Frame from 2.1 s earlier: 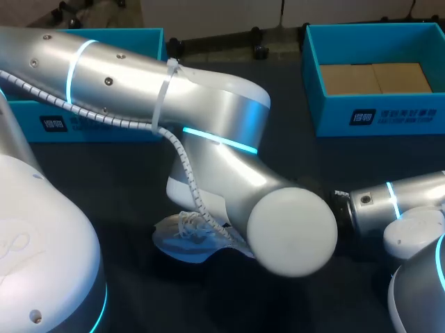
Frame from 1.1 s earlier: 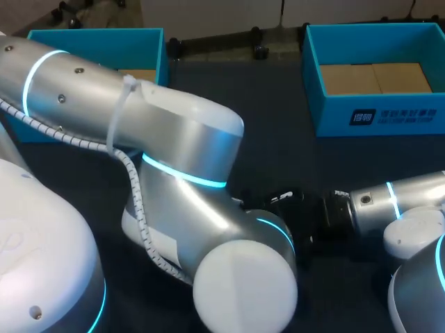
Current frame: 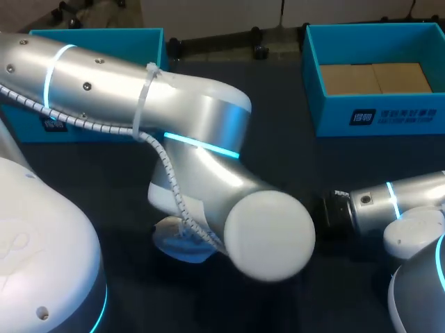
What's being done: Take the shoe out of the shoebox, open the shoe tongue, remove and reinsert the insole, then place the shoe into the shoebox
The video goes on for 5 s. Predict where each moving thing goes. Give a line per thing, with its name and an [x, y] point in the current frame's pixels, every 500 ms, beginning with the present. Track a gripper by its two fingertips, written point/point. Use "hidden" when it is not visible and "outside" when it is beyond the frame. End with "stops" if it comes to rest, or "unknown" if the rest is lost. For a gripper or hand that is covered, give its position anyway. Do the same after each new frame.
robot's left gripper: [260, 202]/[266, 213] [262, 203]/[262, 204] [258, 220]/[259, 221] [258, 222]/[267, 239] [255, 218]/[264, 236] [256, 213]/[265, 229] [256, 207]/[265, 223] [257, 207]/[265, 223] [260, 207]/[265, 217] [264, 208]/[265, 210] [264, 205]/[268, 214]

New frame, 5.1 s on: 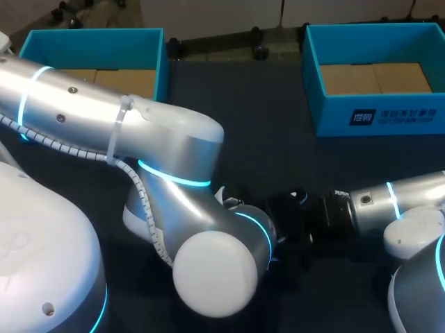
black and blue insole: [244, 213] [246, 213] [252, 206] [261, 181] [267, 163] [274, 144] [274, 126] [265, 109] [245, 96] [231, 86] [225, 85]
robot's left gripper: [264, 206]/[268, 215] [266, 211]/[267, 213] [269, 204]/[270, 206] [282, 182]/[283, 184] [297, 157]/[298, 159] [308, 125]/[309, 126] [299, 116]/[300, 117] [294, 88]/[295, 89] [256, 68]/[256, 69] [248, 56]/[249, 57] [227, 62]/[227, 62]

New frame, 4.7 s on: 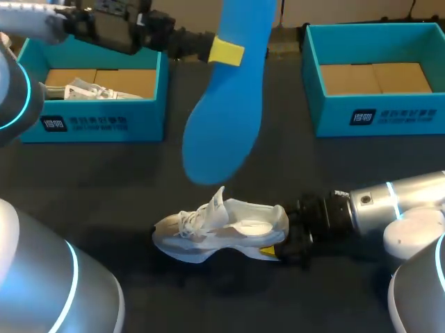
black and blue insole: [229, 83] [222, 87] [220, 90] stops
robot's left gripper: [240, 56]/[240, 57] [228, 65]/[228, 65] stops
robot's right gripper: [259, 250]/[258, 222] [260, 250]/[258, 222] [259, 250]/[258, 222] [261, 252]/[259, 220] [273, 248]/[271, 215] [278, 239]/[277, 205] [280, 230]/[279, 197] [278, 233]/[277, 198] [270, 235]/[271, 200] [262, 227]/[261, 192] [253, 222]/[252, 188]

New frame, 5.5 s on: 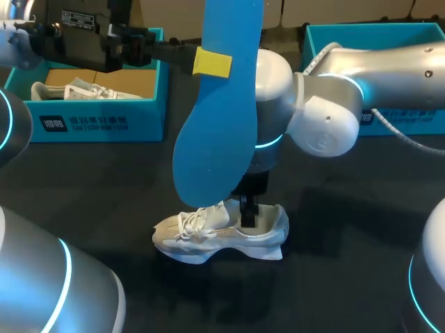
white sneaker: [221, 231] [222, 231] [224, 224] [226, 218] [228, 217] [229, 216] [232, 218] [236, 223] [238, 226] stops
robot's right gripper: [247, 226]/[247, 198] [246, 214]/[246, 210] [249, 207]/[249, 205] [249, 208]/[250, 207] [247, 213]/[249, 212] [244, 217]/[246, 217] [246, 225]/[248, 225] [251, 234]/[253, 235] [246, 236]/[260, 238] [240, 214]/[274, 225] [254, 190]/[281, 209]

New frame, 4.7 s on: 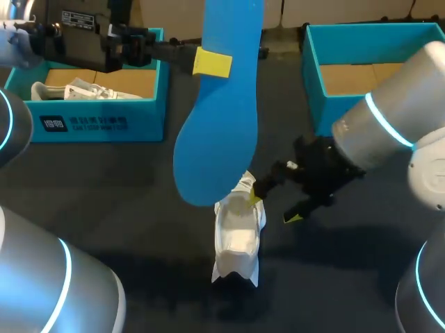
black and blue insole: [220, 92] [220, 92] [220, 92] [210, 66] [210, 65] [231, 90] [233, 108] [234, 122] [238, 134] [232, 148] [230, 147]
robot's left gripper: [229, 68]/[229, 68] [229, 68]/[229, 68] [229, 68]/[229, 68] [216, 45]/[216, 46] [215, 60]/[215, 63] [229, 90]/[228, 93] [230, 103]/[230, 105] [233, 131]/[232, 133] [238, 145]/[237, 147] [230, 161]/[230, 162] [228, 156]/[228, 157]
robot's right gripper: [249, 206]/[281, 219] [257, 166]/[276, 192] [260, 146]/[264, 178] [258, 144]/[262, 176] [258, 144]/[262, 177] [258, 144]/[262, 176] [258, 144]/[262, 176] [265, 128]/[262, 158] stops

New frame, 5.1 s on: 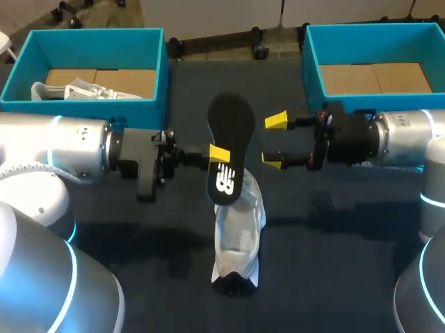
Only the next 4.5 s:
black and blue insole: [229, 147] [232, 148] [232, 148] [233, 148] [233, 148] [233, 148] [234, 146] [232, 146] [234, 157] [232, 162]
robot's left gripper: [228, 158]/[228, 159] [232, 159]/[232, 160] [234, 159]/[234, 160] [234, 158]/[234, 159] [233, 158]/[233, 159] [234, 158]/[233, 159] [234, 158]/[234, 159] [231, 154]/[229, 164] [207, 132]/[192, 164] [197, 108]/[173, 143]
robot's right gripper: [265, 126]/[262, 156] [261, 120]/[259, 149] [249, 119]/[249, 145] [237, 129]/[238, 143] [238, 136]/[239, 146] [236, 141]/[236, 147] [234, 142]/[234, 143] [233, 143]/[233, 144] [236, 153]/[236, 154] [233, 161]/[233, 162]

